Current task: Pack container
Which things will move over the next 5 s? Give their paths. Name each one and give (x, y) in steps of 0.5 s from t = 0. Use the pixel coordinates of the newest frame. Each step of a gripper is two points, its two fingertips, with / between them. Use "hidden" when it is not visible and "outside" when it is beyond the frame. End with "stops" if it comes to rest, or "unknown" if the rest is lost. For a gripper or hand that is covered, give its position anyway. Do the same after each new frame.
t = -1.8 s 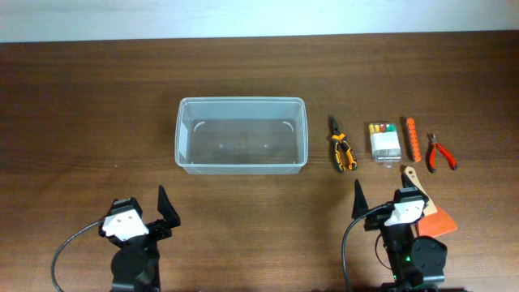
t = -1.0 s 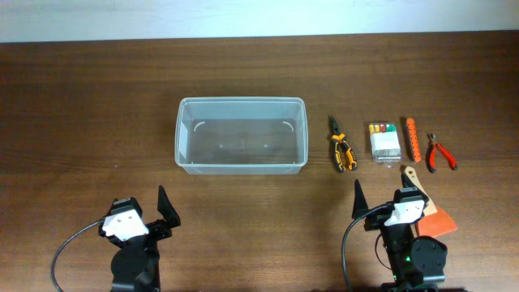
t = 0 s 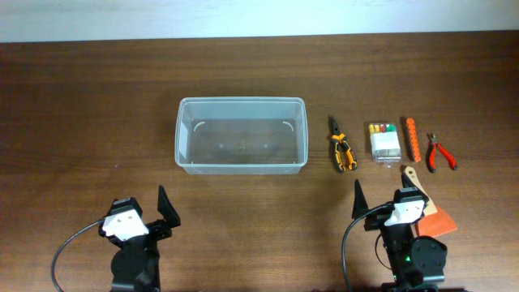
robot's right gripper: (358, 182)/(400, 175) (358, 182)/(400, 175) (360, 181)/(403, 175) (368, 175)/(412, 171) (390, 119)/(441, 118) (379, 66)/(428, 64) (352, 108)/(384, 103) (350, 134)/(365, 131) (347, 149)/(361, 145) (346, 155)/(359, 151) (346, 155)/(357, 152)

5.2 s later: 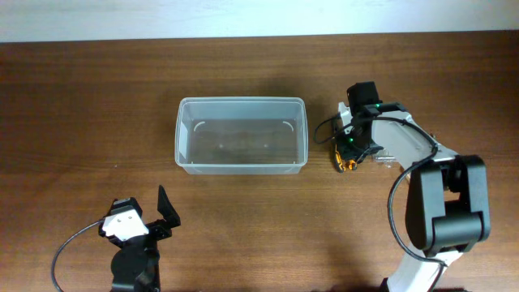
orange and black long-nose pliers: (342, 146) (342, 143) (348, 92) (317, 78) (265, 115) (255, 137) (251, 151) (254, 157) (253, 159) stops
robot's right gripper: (345, 154)/(357, 151) (350, 155)/(351, 155) (354, 103)/(356, 103) (314, 76)/(316, 74) (279, 109)/(279, 106) (265, 132)/(265, 129) (262, 146)/(262, 144) (263, 157)/(262, 143) (256, 139)/(270, 108) (376, 83)/(413, 73) (386, 121)/(422, 118)

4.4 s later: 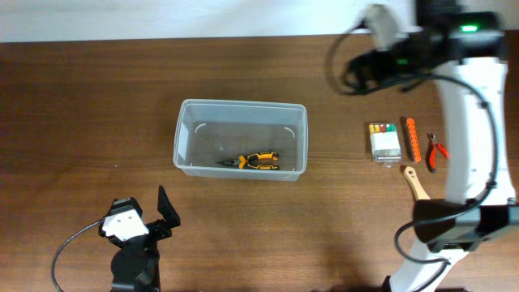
clear pack of colourful screwdrivers: (385, 144) (385, 144) (385, 144) (385, 144) (380, 138) (368, 112) (355, 85) (314, 80) (258, 111) (257, 135) (256, 140)
robot's right gripper: (344, 80)/(379, 63) (393, 108)/(431, 104) (375, 142)/(409, 140) (361, 147)/(394, 140) (362, 154)/(395, 148) (368, 153)/(389, 149) (375, 95)/(399, 90) (301, 97)/(322, 82) (258, 131)/(272, 109) (260, 152)/(267, 131) (256, 153)/(265, 129)

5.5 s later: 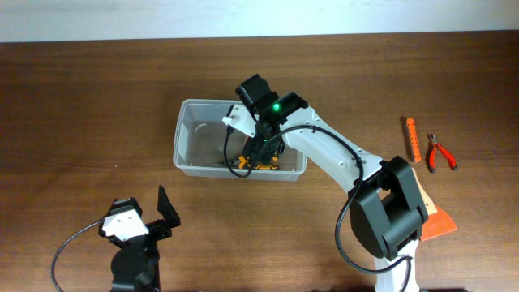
orange socket rail: (413, 140) hidden (413, 140) (413, 140) (412, 140) (412, 140) (411, 140) (361, 77) (293, 110) (253, 139) (252, 145)
robot's right gripper: (256, 154)/(268, 127) (343, 105)/(376, 88) (419, 107)/(458, 105) (406, 131)/(433, 133) (403, 140)/(422, 141) (403, 145)/(416, 146) (405, 141)/(409, 141) (348, 81)/(352, 80) (258, 110)/(260, 107) (253, 148)/(254, 146) (251, 162)/(257, 148)

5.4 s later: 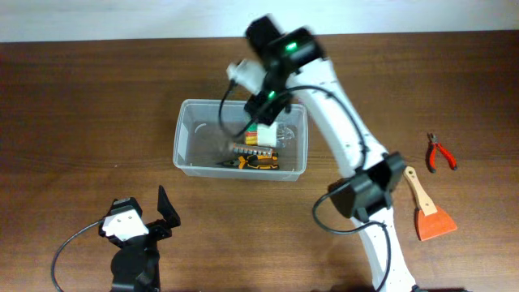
small red cutting pliers: (440, 153) (440, 153) (440, 153) (440, 153) (440, 153) (440, 153) (440, 152) (439, 147) (433, 131) (363, 82) hidden
robot's right gripper: (256, 122)/(271, 102) (364, 67)/(403, 60) (441, 64)/(483, 73) (441, 116)/(478, 124) (425, 154)/(445, 158) (426, 151)/(441, 154) (423, 153)/(437, 156) (427, 156)/(428, 157) (421, 137)/(422, 137) (356, 75)/(357, 75) (261, 104)/(262, 104)

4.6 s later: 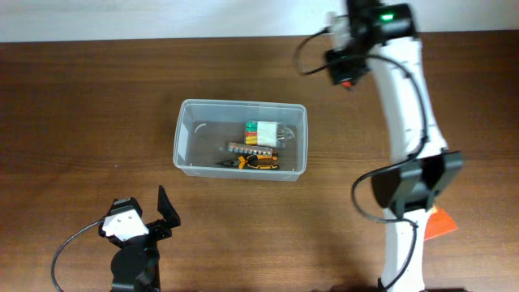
small red cutting pliers: (346, 73) hidden hidden hidden hidden hidden (224, 135) stops
robot's right gripper: (335, 75)/(335, 75) (248, 113)/(249, 112) (225, 135)/(225, 134) (241, 126)/(241, 126) (238, 134)/(238, 134) (236, 146)/(242, 136) (229, 157)/(246, 128) (247, 98)/(278, 70) (370, 71)/(414, 62) (398, 109)/(437, 113) (408, 162)/(437, 168)

